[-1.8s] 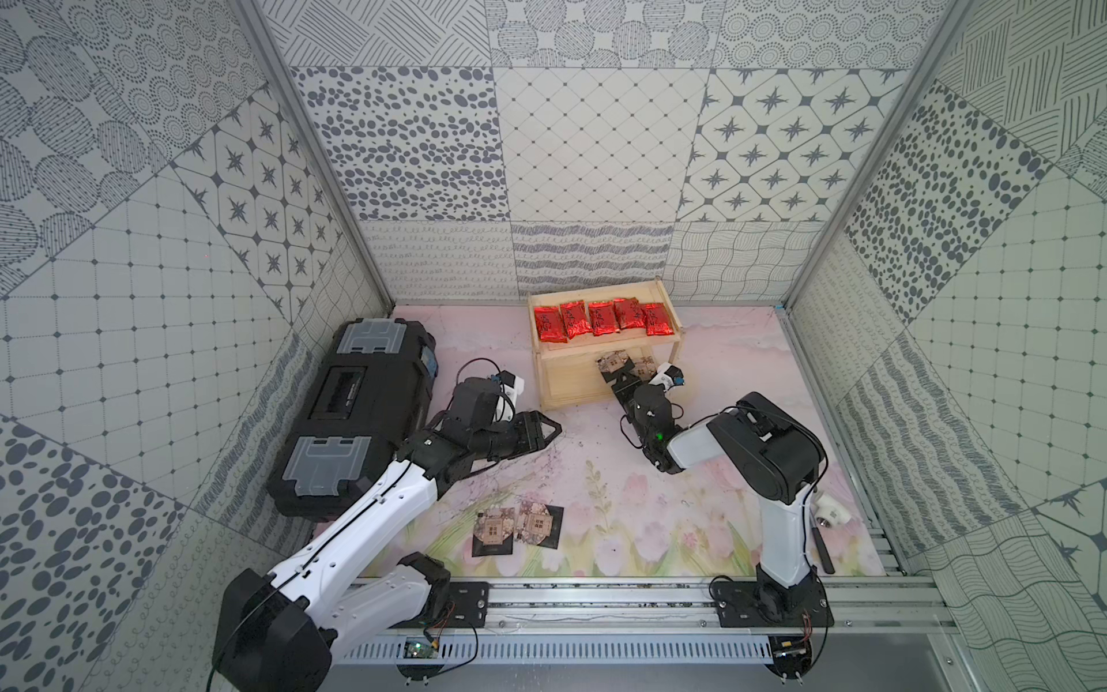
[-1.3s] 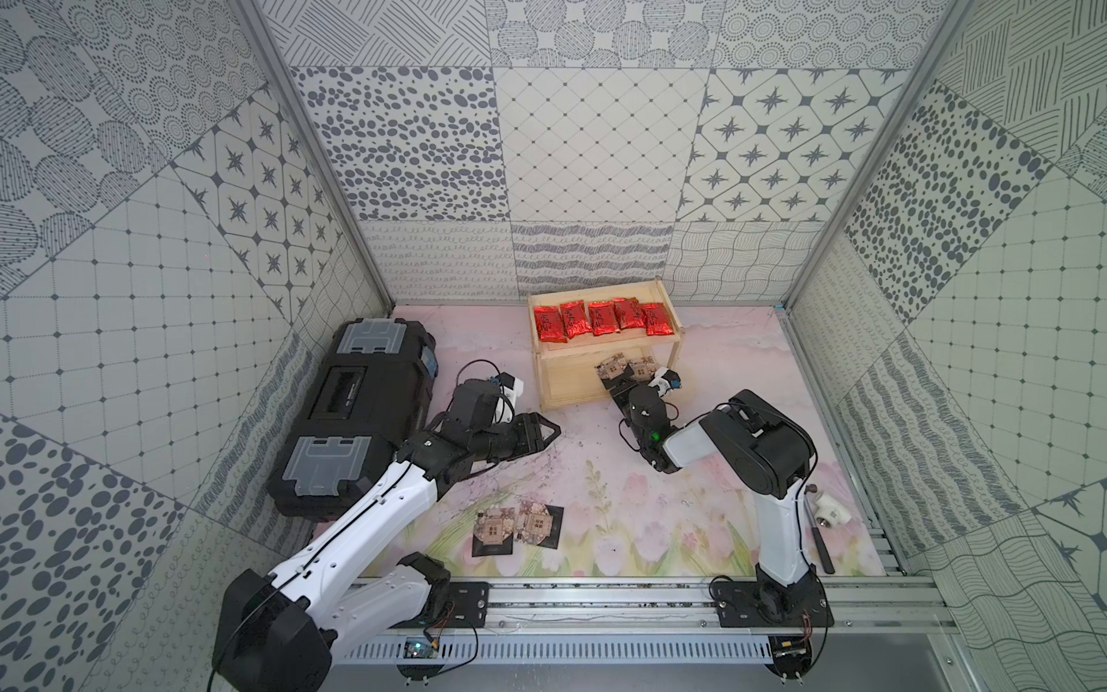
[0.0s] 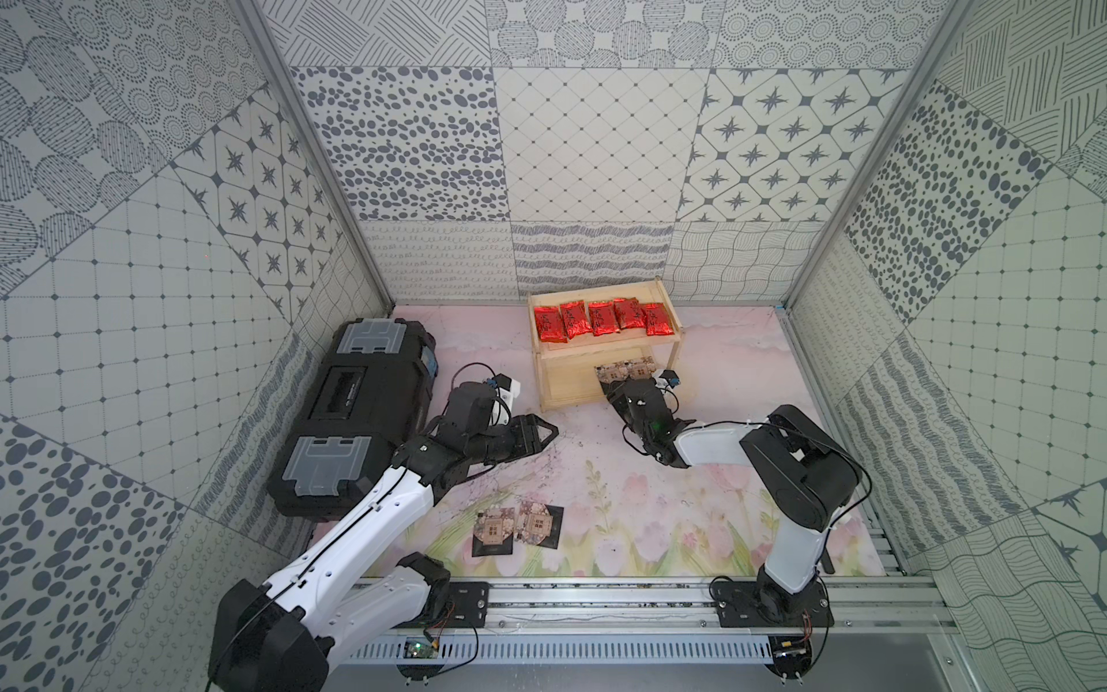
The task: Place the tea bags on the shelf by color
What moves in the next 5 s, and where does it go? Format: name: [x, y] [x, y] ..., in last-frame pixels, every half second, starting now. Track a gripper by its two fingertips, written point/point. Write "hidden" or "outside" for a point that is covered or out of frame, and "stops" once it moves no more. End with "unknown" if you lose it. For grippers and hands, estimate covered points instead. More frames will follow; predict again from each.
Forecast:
black and beige tea bag: [540, 524] [540, 524] [540, 524] [544, 517] [561, 488] [564, 488] [564, 488] [564, 488] [564, 488] [562, 488] [566, 474]
robot's left gripper: [540, 434]/[558, 429] [524, 439]/[543, 433] [499, 442]/[520, 433] [495, 450]/[517, 440] [515, 476]/[535, 467] [545, 484]/[563, 477] stops
robot's right gripper: [612, 383]/[624, 397] [548, 469]/[567, 456] [529, 537]/[544, 503] [536, 511]/[553, 481] [566, 464]/[589, 449] [592, 472]/[606, 472] [586, 479]/[595, 482] [579, 481]/[586, 485] [574, 483]/[577, 486] stops

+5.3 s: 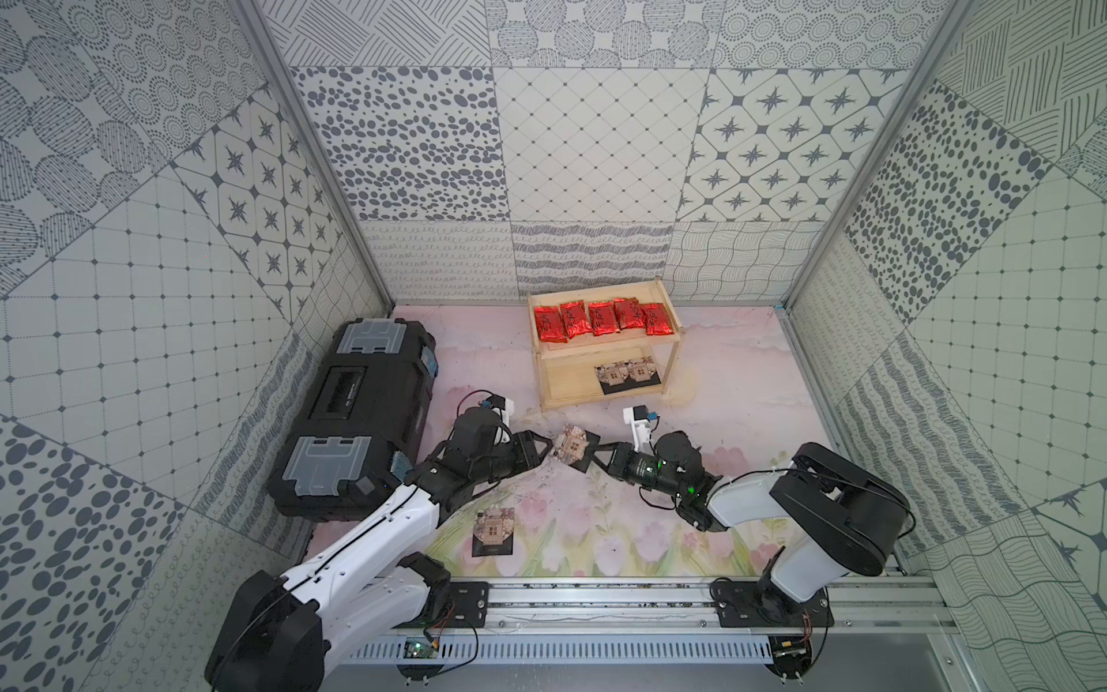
black and beige tea bag: [576, 448] [595, 386] [592, 373] [591, 371] [590, 374] stops
robot's left gripper: [537, 448]/[552, 442] [531, 437]/[547, 430] [524, 441]/[541, 434] [521, 444]/[538, 436] [521, 445]/[537, 437] [521, 445]/[537, 438] [520, 446]/[537, 438] [521, 447]/[537, 439] [521, 447]/[537, 439] [515, 443]/[531, 434] [474, 452]/[487, 436]
robot's right gripper: [586, 450]/[587, 451] [603, 379]/[603, 379] [599, 376]/[599, 376] [593, 372]/[593, 372] [592, 377]/[593, 378] [586, 377]/[591, 385] [585, 380]/[593, 391] [587, 380]/[595, 394] [586, 384]/[595, 399] [586, 393]/[599, 406] [504, 507]/[521, 482]

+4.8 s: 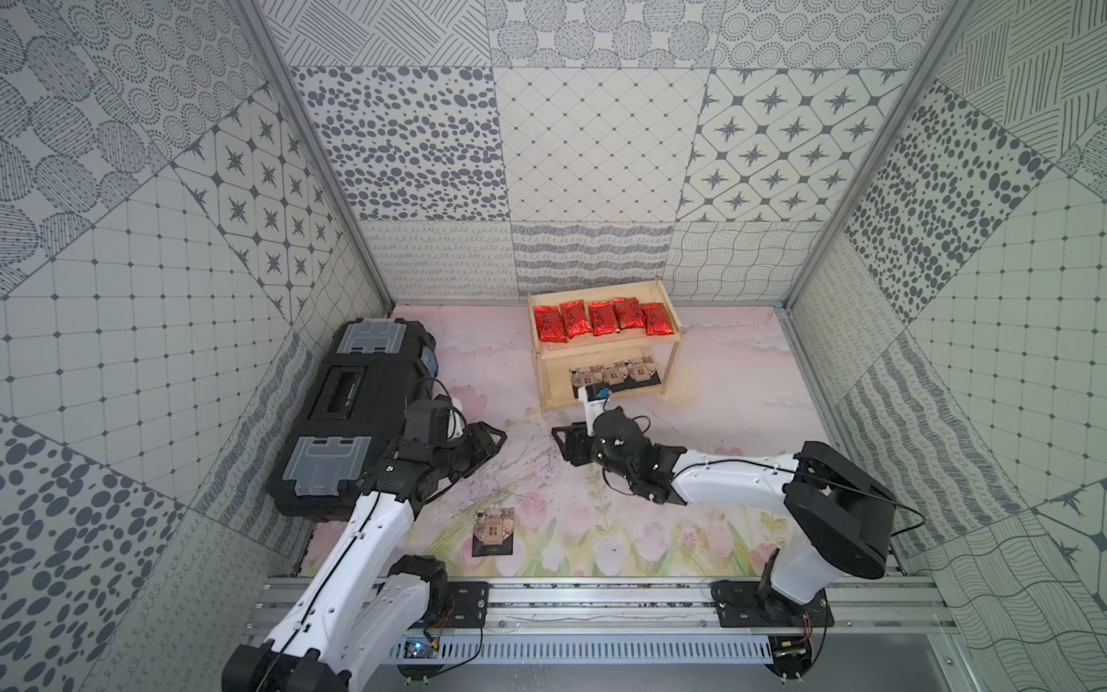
black and beige tea bag: [493, 531] [493, 531] [500, 528] [511, 518] [519, 510] [519, 510] [520, 509] [520, 508] [533, 489] [544, 468] [540, 465]
robot's left gripper: [490, 445]/[505, 433] [472, 464]/[484, 445] [475, 476]/[486, 457] [491, 488]/[503, 469] [502, 488]/[514, 472] [500, 492]/[512, 477] [499, 492]/[510, 478] [499, 492]/[510, 478] [503, 480]/[516, 461] [519, 459]/[529, 441] [523, 447]/[527, 439]
robot's right gripper: [552, 432]/[572, 428] [489, 539]/[499, 507] [499, 531]/[510, 498] [530, 512]/[544, 481] [537, 490]/[554, 469] [544, 511]/[556, 505] [533, 507]/[542, 509] [528, 506]/[530, 506] [557, 485]/[557, 486] [554, 465]/[554, 465] [551, 466]/[551, 466]

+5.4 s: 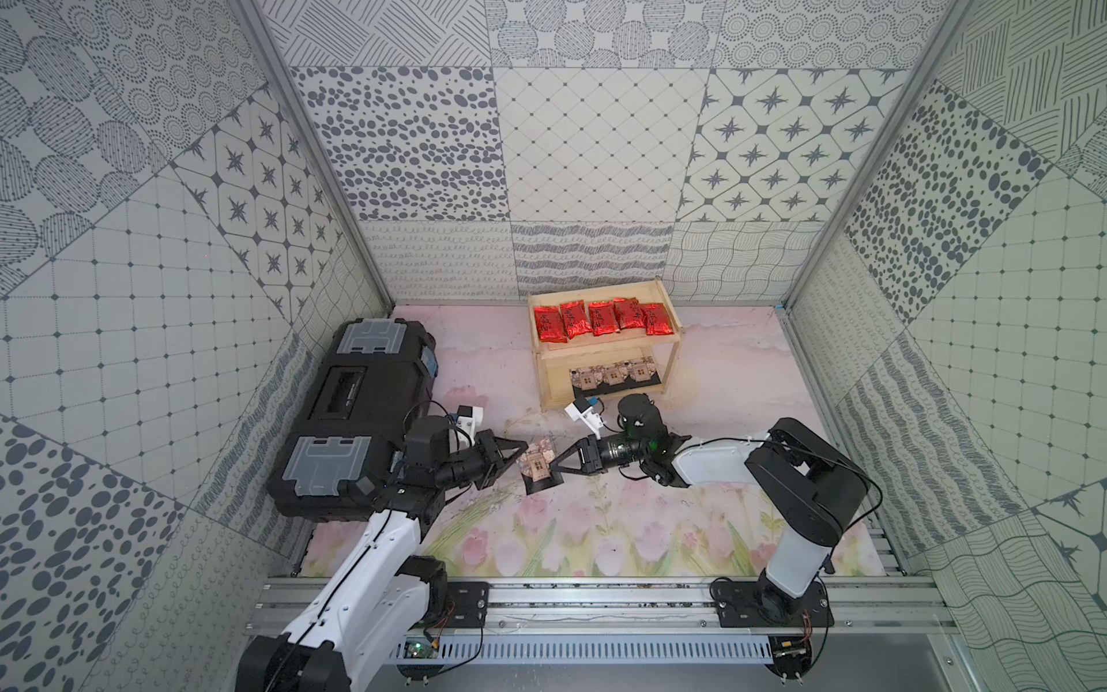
black and beige tea bag: [540, 467] [538, 452] [537, 437] [536, 424] [534, 417] [537, 416] [562, 405] [575, 379] [564, 375] stops
robot's left gripper: [524, 445]/[524, 444] [525, 442]/[525, 442] [517, 420]/[517, 420] [513, 409]/[513, 408] [512, 405]/[512, 404] [512, 405]/[512, 405] [506, 409]/[512, 396] [504, 419]/[516, 406] stops
robot's right gripper: [551, 467]/[552, 467] [557, 437]/[562, 441] [569, 429]/[571, 441] [552, 426]/[552, 439] [545, 424]/[544, 428] [542, 422]/[542, 425] [582, 411]/[582, 411] [578, 373]/[578, 374] [568, 378]/[568, 379] stops

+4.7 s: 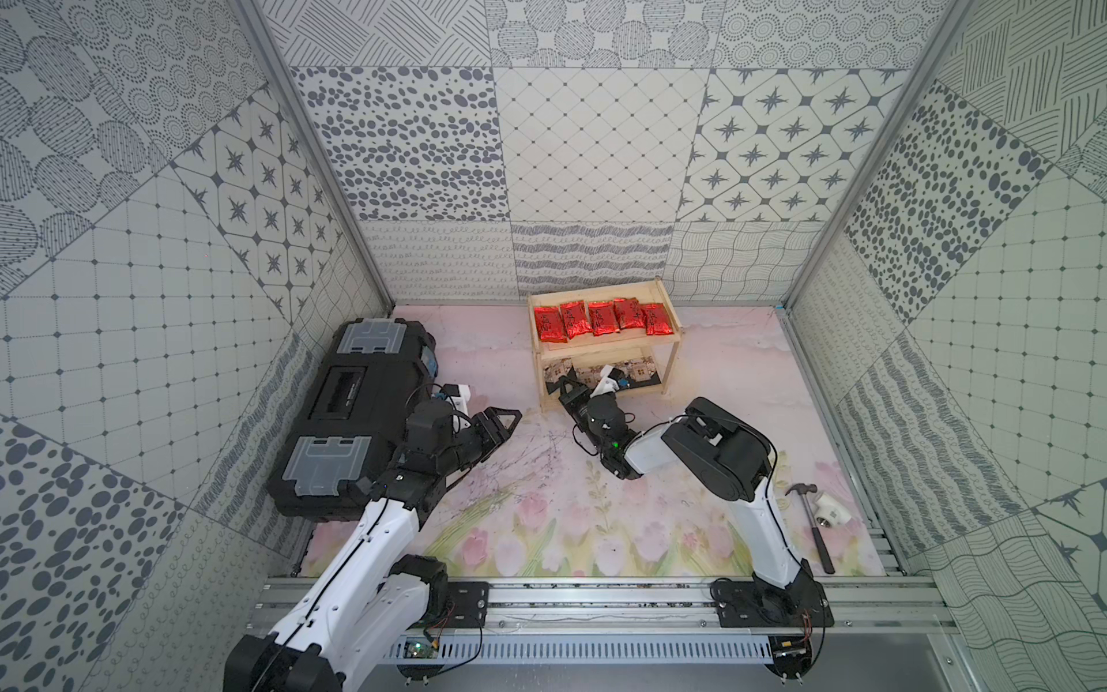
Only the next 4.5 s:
robot's left gripper: [504, 426]/[518, 413] [505, 426]/[519, 414] [505, 426]/[519, 414] [505, 426]/[519, 414] [505, 428]/[519, 416] [504, 427]/[518, 415] [503, 427]/[518, 415] [481, 420]/[514, 400] [453, 437]/[490, 431] [454, 417]/[492, 417]
robot's right gripper: [561, 377]/[562, 378] [559, 378]/[559, 379] [558, 381]/[558, 382] [556, 384]/[560, 390] [556, 382]/[564, 395] [552, 385]/[562, 399] [553, 392]/[565, 407] [604, 402]/[633, 398] [713, 390]/[752, 392] [710, 390]/[749, 391]

